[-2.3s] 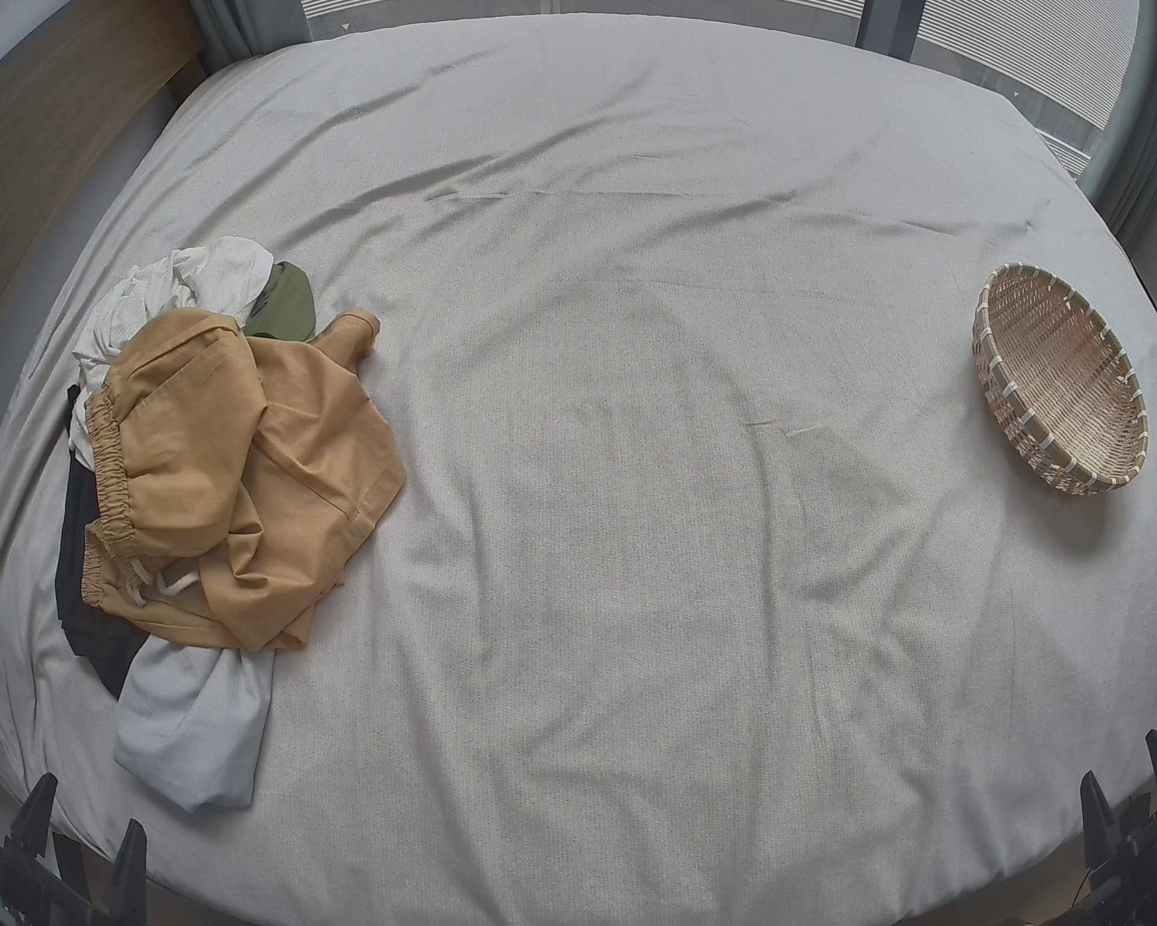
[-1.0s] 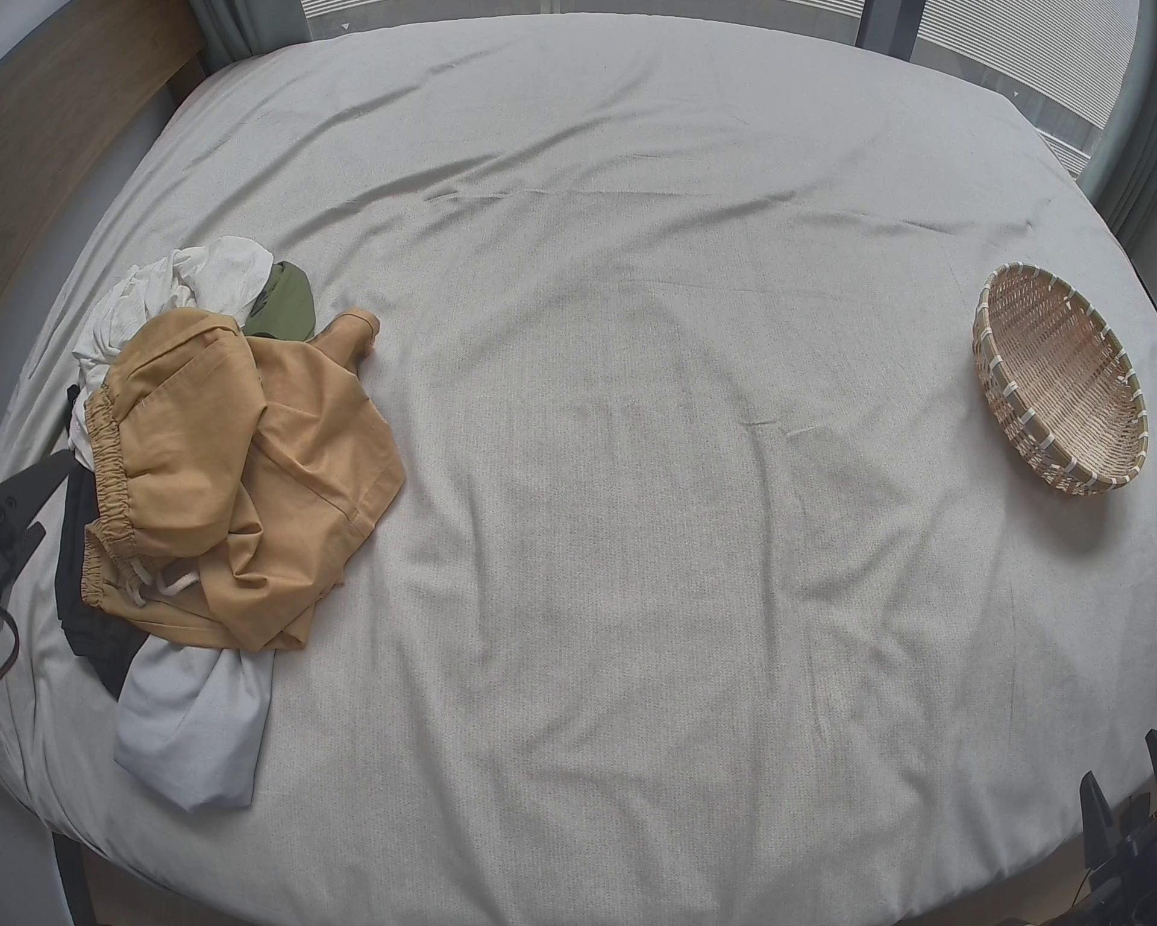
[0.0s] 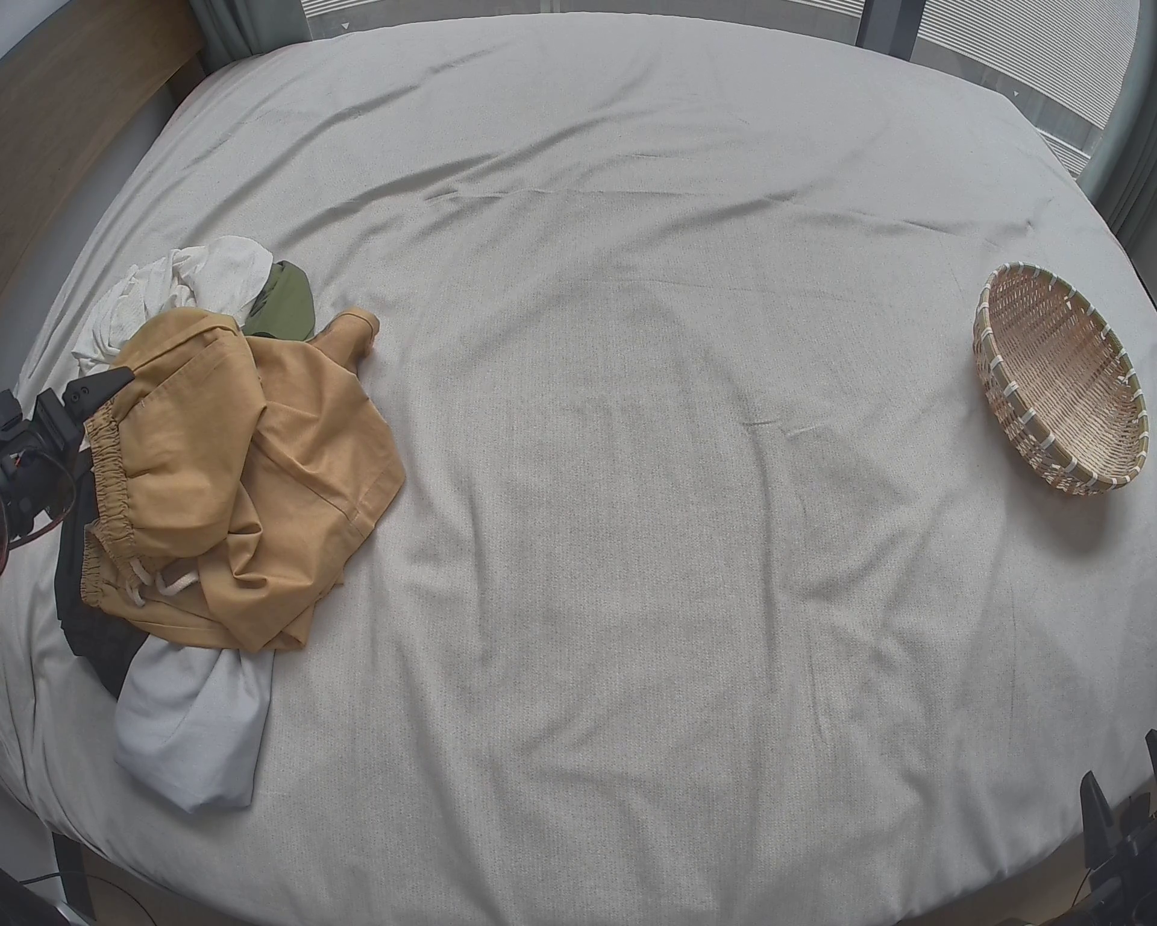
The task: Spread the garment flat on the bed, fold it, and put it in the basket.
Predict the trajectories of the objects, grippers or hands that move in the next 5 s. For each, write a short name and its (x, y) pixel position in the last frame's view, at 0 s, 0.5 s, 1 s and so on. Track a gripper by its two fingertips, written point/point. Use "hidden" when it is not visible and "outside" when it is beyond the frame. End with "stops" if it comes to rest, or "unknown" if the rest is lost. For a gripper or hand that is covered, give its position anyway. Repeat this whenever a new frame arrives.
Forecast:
tan drawstring shorts: (235, 477) (235, 476) (234, 470) (273, 441) (372, 382) (472, 323) (522, 311) (560, 311) (598, 311) stops
robot's left gripper: (105, 440)/(131, 372) (135, 403)/(162, 334) (146, 362)/(148, 358) (192, 256)/(192, 249) (294, 33)/(293, 23) outside outside outside outside outside outside
robot's right gripper: (1095, 768)/(1154, 729) (1095, 768)/(1154, 729) (1095, 768)/(1154, 729) (1095, 768)/(1154, 729) (1095, 768)/(1154, 729) (1095, 768)/(1154, 729) (1095, 768)/(1154, 729) (1095, 768)/(1154, 729) (1096, 766)/(1154, 729) (1129, 739)/outside (1146, 620)/outside

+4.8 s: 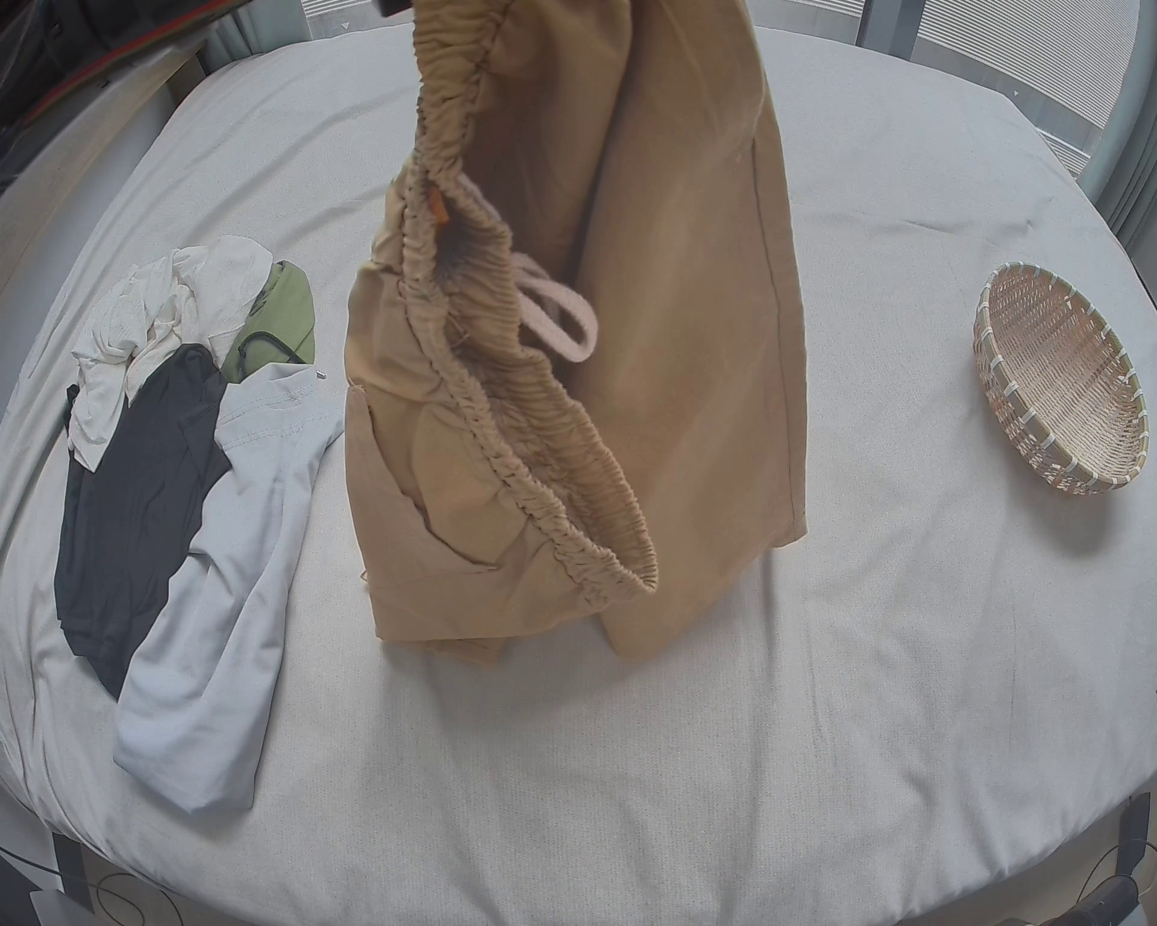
tan drawstring shorts: (586, 311) (598, 306) (610, 305) (624, 304) (625, 300) (644, 286) (617, 406) (596, 491) (584, 510) (578, 507) (580, 502)
robot's left gripper: outside outside outside outside outside outside (487, 96)/(493, 86) (442, 228)/(446, 220) (406, 250)/(409, 242) (406, 241)/(409, 233) (409, 234)/(411, 226)
robot's right gripper: outside (1051, 537)/(1065, 536) (835, 538)/(880, 536) (731, 544)/(786, 535) (762, 539)/(764, 539) (934, 469)/(934, 469) (1035, 485)/(1035, 486) (959, 608)/(961, 608) (903, 640)/(930, 636) (883, 617)/(912, 639) (865, 525)/(885, 570)

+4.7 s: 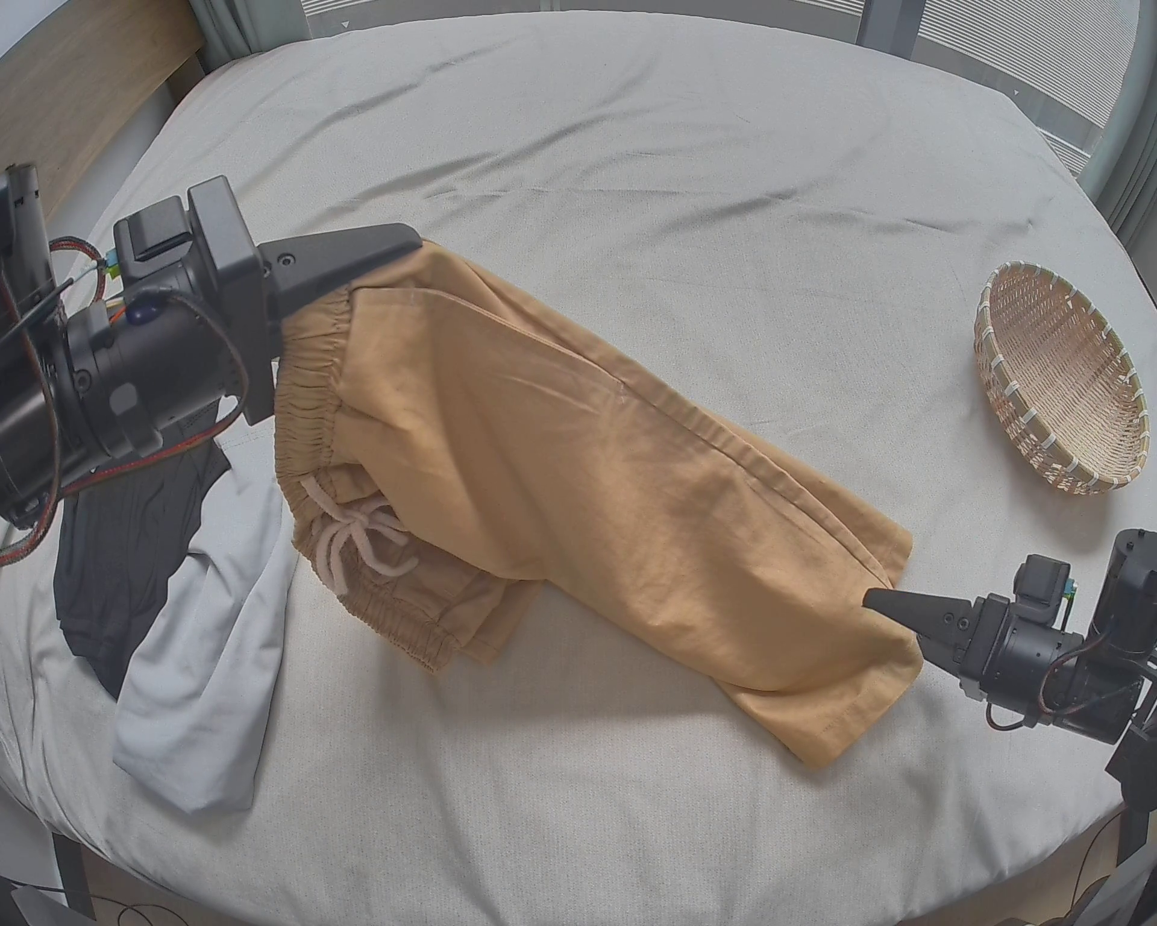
tan drawstring shorts: (578, 506) (580, 499) (582, 506) (585, 506) (586, 506) (587, 505) (589, 492) (578, 399) (563, 310) (582, 232) (598, 225)
robot's left gripper: (411, 240)/(413, 232) (407, 237)/(409, 228) (407, 258)/(409, 249) (413, 257)/(415, 249) (419, 257)/(421, 249) (420, 256)/(422, 248) (417, 246)/(419, 238) (397, 114)/(397, 103) outside outside outside
robot's right gripper: (871, 582)/(896, 619) (868, 505)/(884, 555) (880, 480)/(890, 531) (884, 515)/(884, 518) (875, 514)/(883, 543) (870, 520)/(875, 533) (887, 510)/(888, 512) (973, 430)/(973, 432) (1118, 248)/(1117, 252) outside outside

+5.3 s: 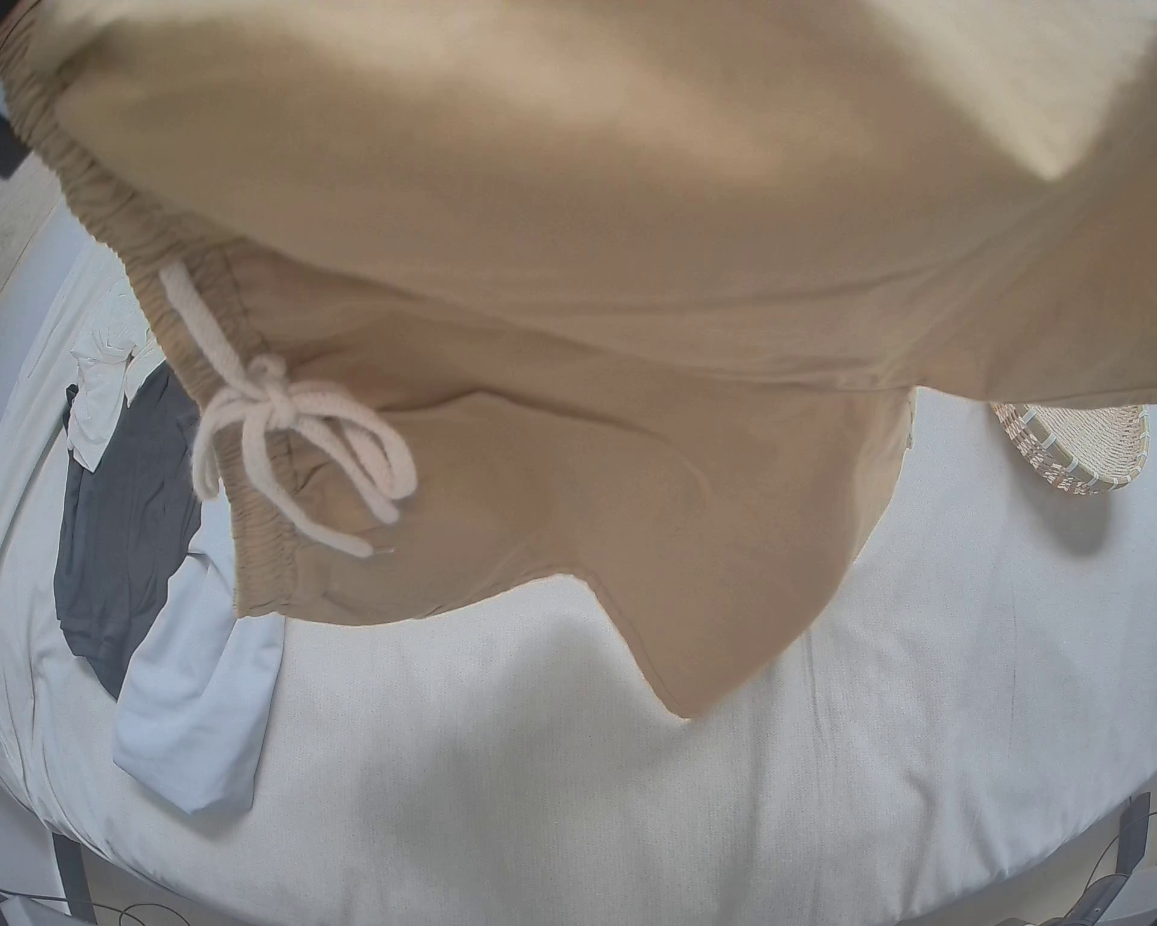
tan drawstring shorts: (606, 231) (592, 359) (587, 389) (582, 395) (576, 407) (559, 438) (550, 458) (551, 462) (551, 465) (558, 465) (574, 462)
robot's left gripper: outside (172, 164)/(169, 153) (263, 130)/(263, 121) (342, 103)/(343, 96) (358, 105)/(360, 95) (347, 193)/(373, 98) (282, 234)/(316, 145) (252, 249)/(281, 147) (227, 261)/(242, 146) (219, 279)/(231, 161) (216, 285)/(227, 169)
robot's right gripper: outside (1135, 237)/(1134, 241) (1049, 221)/(1049, 226) (977, 201)/(978, 205) (931, 196)/(932, 199) (887, 211)/(927, 269) (880, 374)/(923, 417) (823, 432)/(871, 466) (777, 455)/(816, 475) (800, 452)/(803, 454) (854, 388)/(857, 390)

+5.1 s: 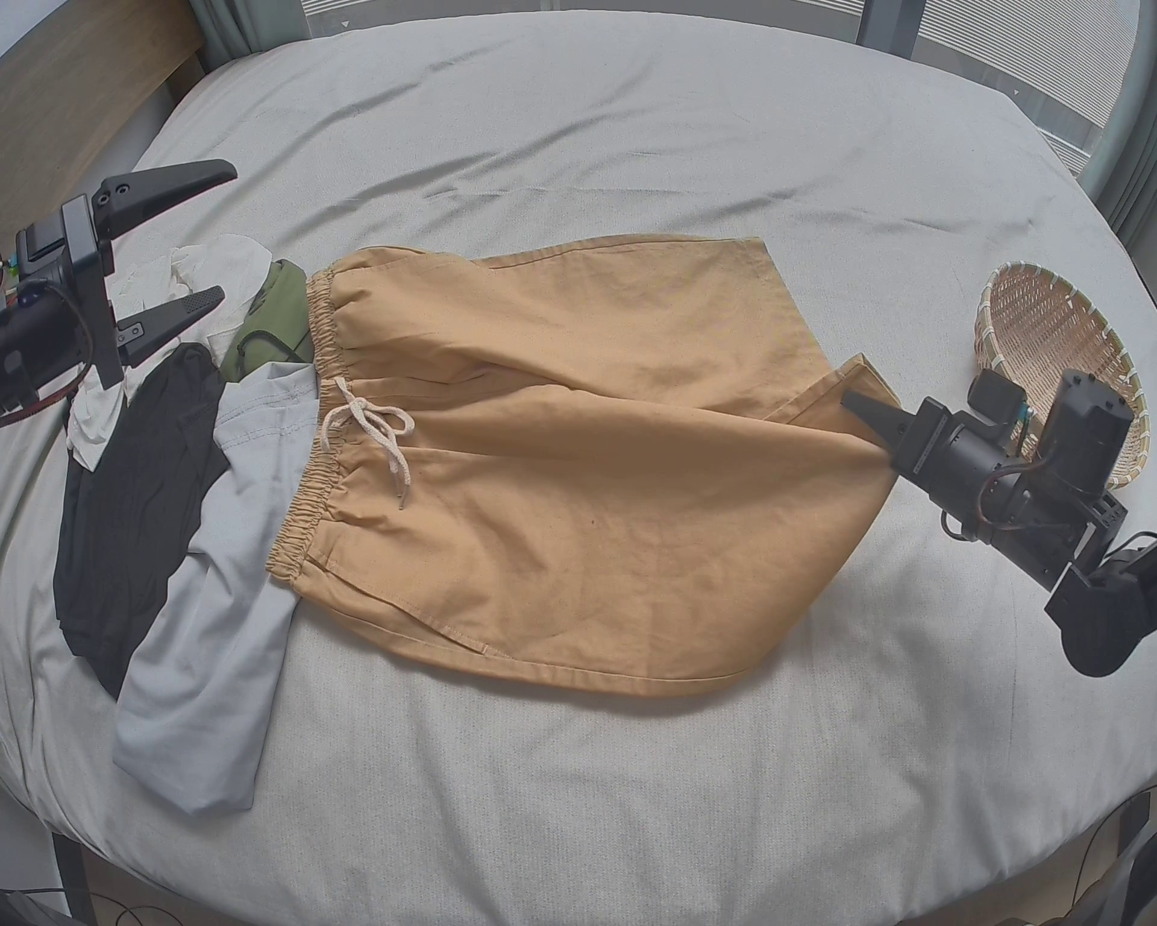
robot's left gripper: (216, 287)/(227, 171) (219, 301)/(229, 187) (222, 314)/(230, 206) (223, 322)/(231, 215) (221, 326)/(229, 219) (220, 327)/(226, 219) (221, 335)/(226, 229) (218, 345)/(224, 242) (219, 349)/(225, 247) (219, 358)/(224, 257) (222, 372)/(225, 272)
robot's right gripper: (848, 385)/(850, 387) (835, 367)/(884, 403) (846, 463)/(894, 491) (796, 488)/(845, 506) (814, 523)/(855, 531) (860, 498)/(889, 511) (853, 496)/(903, 501) (794, 518)/(846, 514) (808, 523)/(851, 522) (776, 574)/(829, 573) (799, 581)/(802, 581)

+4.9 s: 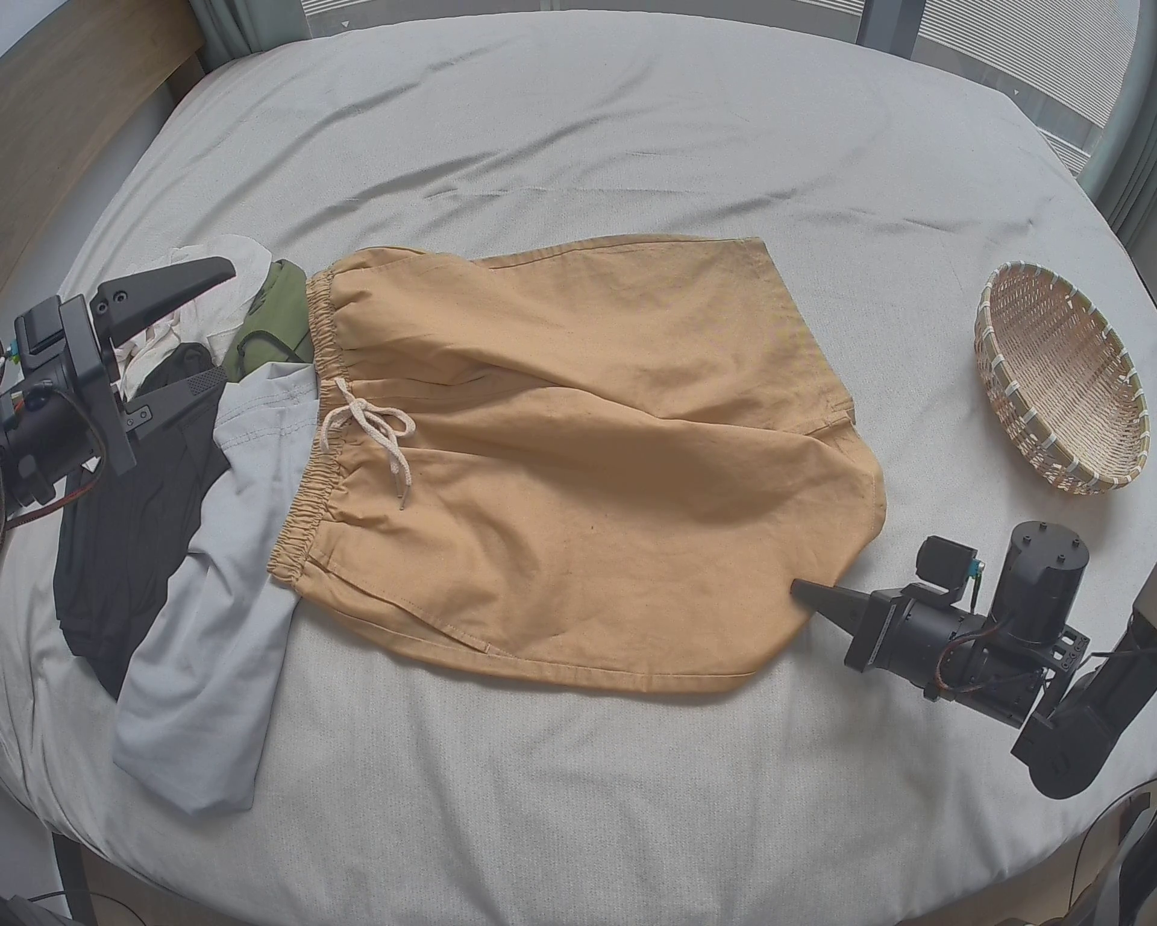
tan drawstring shorts: (577, 465) (566, 450) (549, 429) (544, 423) (544, 423) (545, 424) (545, 425) (552, 429) (583, 450) (615, 470) (609, 472)
robot's left gripper: (221, 368)/(225, 269) (224, 383)/(228, 285) (229, 391)/(235, 295) (236, 403)/(242, 310) (238, 416)/(245, 326) (238, 424)/(243, 338) (237, 427)/(243, 341) (237, 428)/(243, 342) (251, 466)/(261, 384) (274, 552)/(298, 494) (294, 603)/(331, 563)
robot's right gripper: (799, 577)/(802, 577) (784, 492)/(787, 492) (733, 428)/(735, 429) (682, 400)/(737, 420) (692, 396)/(751, 429) (680, 432)/(741, 470) (684, 443)/(709, 460) (714, 449)/(718, 452) (873, 561)/(876, 563) (936, 640)/(947, 643) (925, 628)/(973, 643)

